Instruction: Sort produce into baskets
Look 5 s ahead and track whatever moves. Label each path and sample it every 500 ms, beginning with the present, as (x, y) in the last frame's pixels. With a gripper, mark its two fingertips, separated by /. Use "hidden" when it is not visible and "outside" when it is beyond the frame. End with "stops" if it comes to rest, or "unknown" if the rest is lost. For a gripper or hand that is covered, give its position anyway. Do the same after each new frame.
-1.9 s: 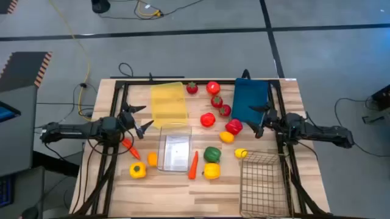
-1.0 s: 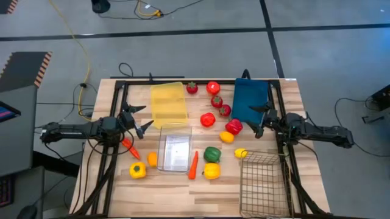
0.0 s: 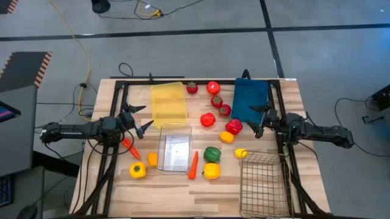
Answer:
robot's right gripper: (244, 118)/(249, 106) (245, 117)/(248, 106) (248, 112)/(251, 102) (239, 113)/(243, 101) (221, 128)/(224, 114) (205, 151)/(209, 136) (203, 160)/(208, 147) (203, 156)/(210, 144) (204, 158)/(210, 145) (206, 160)/(212, 147) (208, 159)/(213, 148)

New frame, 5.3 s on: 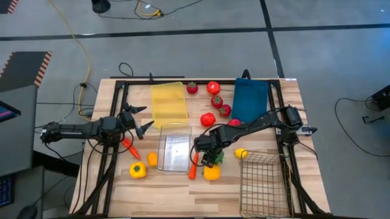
green bell pepper: (216, 156) (221, 141) (236, 109) (243, 94) (246, 94) (246, 94) (244, 94) (248, 96) stops
robot's right gripper: (207, 157)/(212, 146) (207, 143)/(213, 132) (225, 107)/(233, 98) (236, 93)/(245, 87) (239, 93)/(249, 87) (239, 94)/(248, 87) (238, 95)/(247, 88) (238, 93)/(247, 86) (225, 101)/(232, 92) (217, 126)/(222, 114) (212, 160)/(214, 146)

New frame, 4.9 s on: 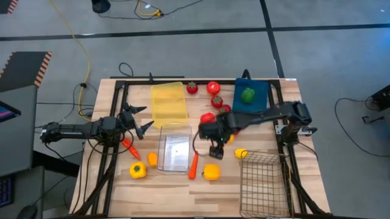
yellow bell pepper: (211, 172) (211, 172) (211, 172) (211, 172) hidden hidden hidden (222, 126) (232, 112) (244, 97) (246, 97)
robot's right gripper: (213, 153)/(216, 140) (211, 177)/(210, 161) (209, 178)/(209, 163) (209, 177)/(209, 162) (209, 180)/(208, 165) (209, 179)/(208, 167) (205, 172)/(205, 160) (211, 143)/(211, 132) (228, 108)/(230, 98) (240, 99)/(245, 90) (240, 99)/(245, 90)

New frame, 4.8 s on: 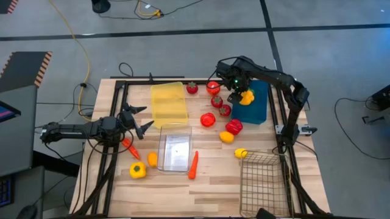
yellow bell pepper: (246, 97) (246, 97) (253, 111) (256, 112) stops
yellow bell pepper: (138, 170) (138, 170) (138, 170) (138, 170) (138, 170) (136, 172) (134, 176) stops
orange-yellow mango: (152, 159) (152, 159) (152, 159) (152, 159) (152, 159) (152, 160) (151, 161) (151, 158) (150, 146) (151, 128) (155, 111)
robot's left gripper: (147, 108)/(154, 121) (149, 110)/(155, 124) (150, 116)/(153, 130) (154, 136)/(152, 149) (155, 149)/(151, 161) (156, 153)/(151, 166) (155, 156)/(149, 168) (155, 158)/(151, 166) (152, 147)/(150, 156) (151, 117)/(153, 127) (152, 102)/(157, 111)
robot's right gripper: (240, 99)/(245, 90) (240, 99)/(245, 89) (239, 100)/(246, 88) (239, 100)/(246, 88) (239, 100)/(246, 88) (239, 100)/(246, 89) (239, 100)/(246, 89) (236, 96)/(243, 85) (229, 94)/(237, 81) stops

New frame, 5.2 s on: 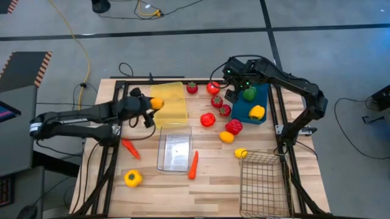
robot's left gripper: (155, 98)/(159, 107) (155, 96)/(159, 104) (157, 95)/(162, 105) (158, 93)/(163, 103) (163, 85)/(169, 95) stops
robot's right gripper: (228, 93)/(236, 81) (228, 93)/(236, 81) (228, 93)/(236, 81) (222, 108)/(229, 95) (218, 131)/(222, 117) (218, 140)/(222, 126) (222, 142)/(225, 130) (224, 143)/(226, 131) (225, 144)/(227, 133) (224, 144)/(226, 135) (211, 139)/(213, 130)

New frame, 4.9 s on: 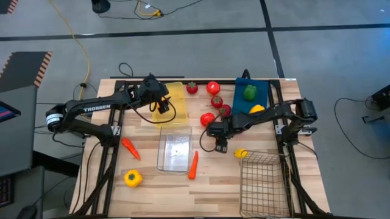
orange-yellow mango: hidden (197, 116) (188, 92) (180, 93) (174, 99) (171, 109) (166, 120) stops
robot's left gripper: (164, 84)/(170, 95) (160, 80)/(166, 90) (152, 80)/(159, 90) (153, 82)/(159, 93) stops
robot's right gripper: (216, 141)/(218, 132) (191, 119)/(194, 110) (182, 96)/(187, 89) (173, 96)/(178, 88) (168, 99)/(172, 92) (167, 101)/(174, 90) (167, 101)/(174, 90) (176, 97)/(183, 84) (198, 99)/(204, 84) (206, 114)/(210, 100) (210, 124)/(207, 111)

